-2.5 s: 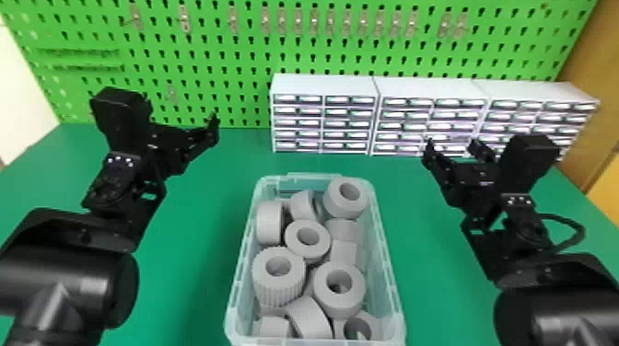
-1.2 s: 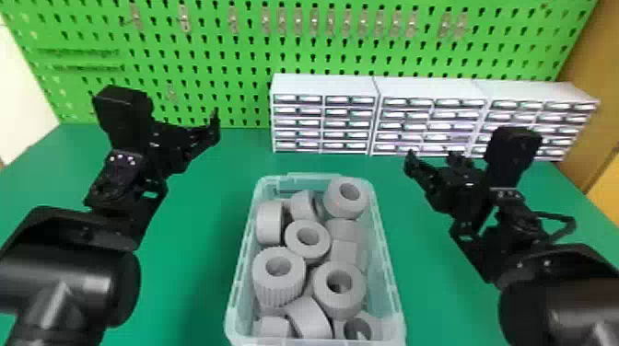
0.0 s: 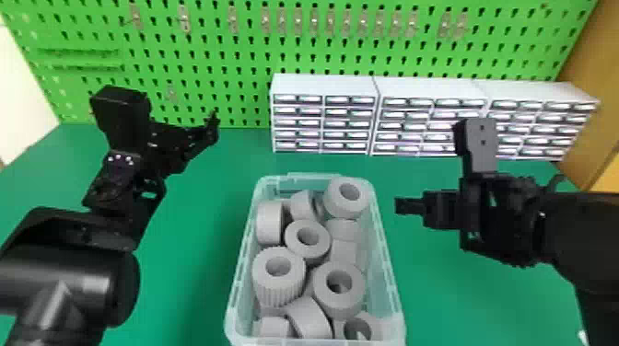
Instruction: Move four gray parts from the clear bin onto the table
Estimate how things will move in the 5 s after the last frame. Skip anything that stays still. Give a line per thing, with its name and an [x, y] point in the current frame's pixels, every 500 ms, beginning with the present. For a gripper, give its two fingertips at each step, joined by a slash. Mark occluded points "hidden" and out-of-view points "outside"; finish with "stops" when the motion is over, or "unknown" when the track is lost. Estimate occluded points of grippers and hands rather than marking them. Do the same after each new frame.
robot's right gripper: [398, 199]/[433, 198] [385, 200]/[419, 198] [385, 201]/[419, 199] [384, 200]/[418, 199] [377, 197]/[411, 195] [349, 195]/[380, 191] [337, 197]/[364, 189] [323, 195]/[349, 186] [318, 206]/[343, 196] stops

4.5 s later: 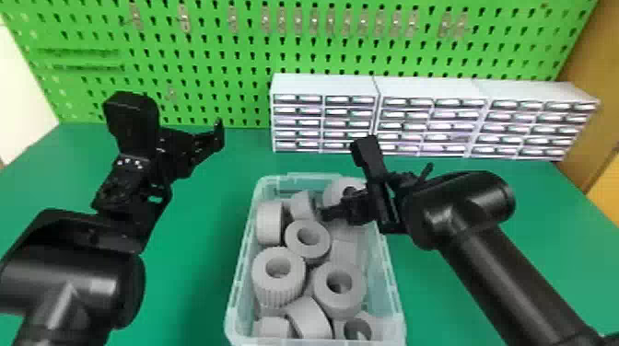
gray round ring: [344, 198] [345, 199] [345, 199] [355, 183] [384, 150] [432, 185] [449, 244] [447, 280] [449, 285] stops
robot's left gripper: [164, 107]/[222, 120] [165, 107]/[222, 120] [165, 108]/[222, 121] [165, 109]/[222, 122] [163, 112]/[220, 124] [162, 111]/[219, 124] [168, 111]/[225, 124] [172, 114]/[227, 128] [174, 115]/[229, 129] stops
robot's right gripper: [320, 209]/[344, 199] [323, 207]/[340, 200] [327, 207]/[334, 203] [319, 187]/[327, 183] [354, 146]/[363, 143] [420, 183]/[431, 182] [428, 244]/[438, 243] [424, 282]/[434, 282] [418, 284]/[440, 284] [412, 262]/[440, 260] [416, 224]/[447, 220]

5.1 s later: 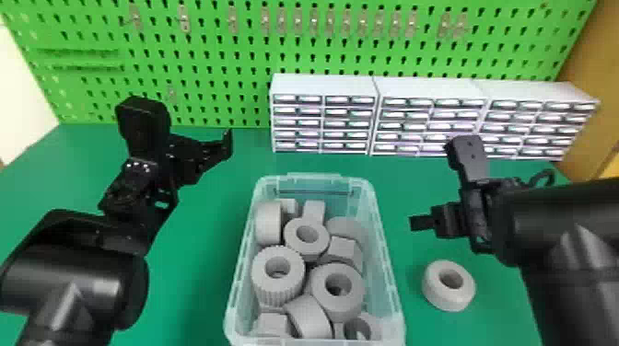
robot's right gripper: [412, 220]/[442, 215] [361, 217]/[388, 208] [329, 236]/[354, 225] [325, 239]/[350, 228] [324, 240]/[349, 229] [323, 234]/[347, 222] [320, 229]/[343, 217] [307, 230]/[328, 216] [310, 233]/[330, 219] [308, 229]/[328, 215] [299, 235]/[319, 222]

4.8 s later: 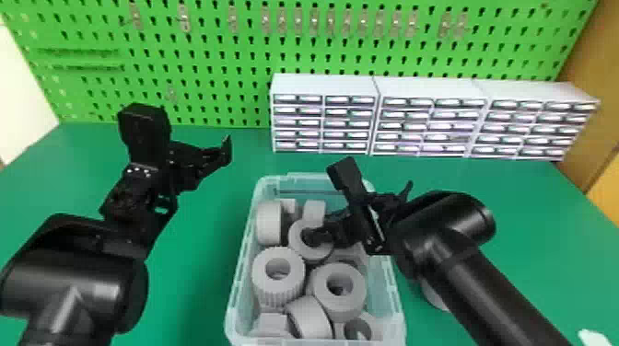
gray hex nut with round collar: [311, 242] [307, 243] [305, 244] [300, 237] [325, 195] [391, 166] [470, 210] [510, 266] [511, 284] [515, 291] [517, 293]
gray bearing: [270, 222] [271, 224] [270, 224] [268, 213] [282, 227] [301, 237] [285, 236] stops
robot's right gripper: [303, 231]/[323, 218] [294, 241]/[314, 227] [299, 239]/[313, 229] [300, 229]/[308, 223] [325, 185]/[333, 180] [397, 160]/[406, 156] [479, 205]/[491, 204] [524, 265]/[537, 266] [523, 285]/[536, 286] [515, 284]/[544, 286] [513, 280]/[545, 282]

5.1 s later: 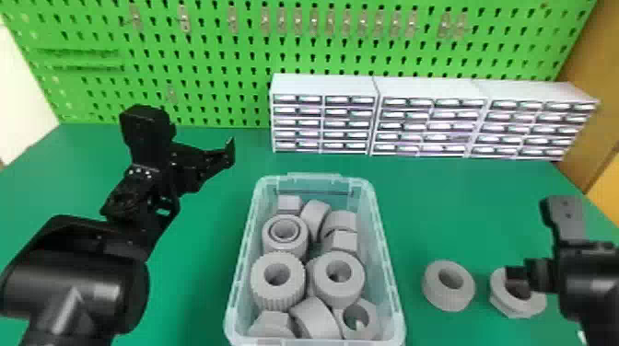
robot's right gripper: [512, 272]/[543, 273] [476, 220]/[510, 218] [425, 210]/[455, 204] [372, 212]/[399, 201] [339, 222]/[363, 207] [314, 233]/[337, 217] [313, 236]/[337, 220] [313, 237]/[337, 220] [315, 232]/[339, 215] [310, 221]/[332, 205] [292, 221]/[312, 205]

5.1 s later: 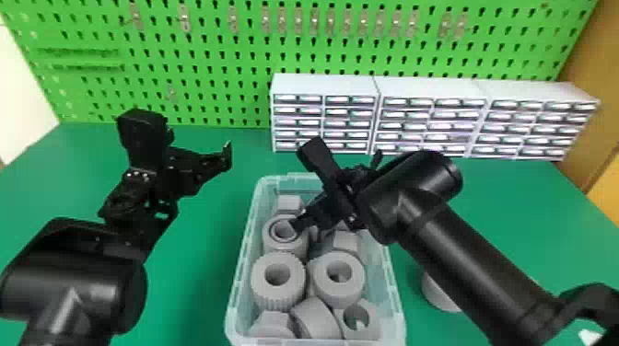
gray bearing: [285, 236] [285, 237] [291, 241] [287, 234] [296, 204] [340, 177] [396, 190] [447, 224] [464, 242] [464, 248] [462, 251]
robot's right gripper: [290, 220]/[311, 203] [282, 226]/[302, 209] [290, 231]/[304, 218] [286, 221]/[294, 213] [294, 191]/[302, 184] [343, 156]/[353, 150] [418, 170]/[430, 166] [463, 215]/[476, 213] [473, 234]/[486, 233] [476, 240]/[489, 239] [472, 243]/[488, 241]

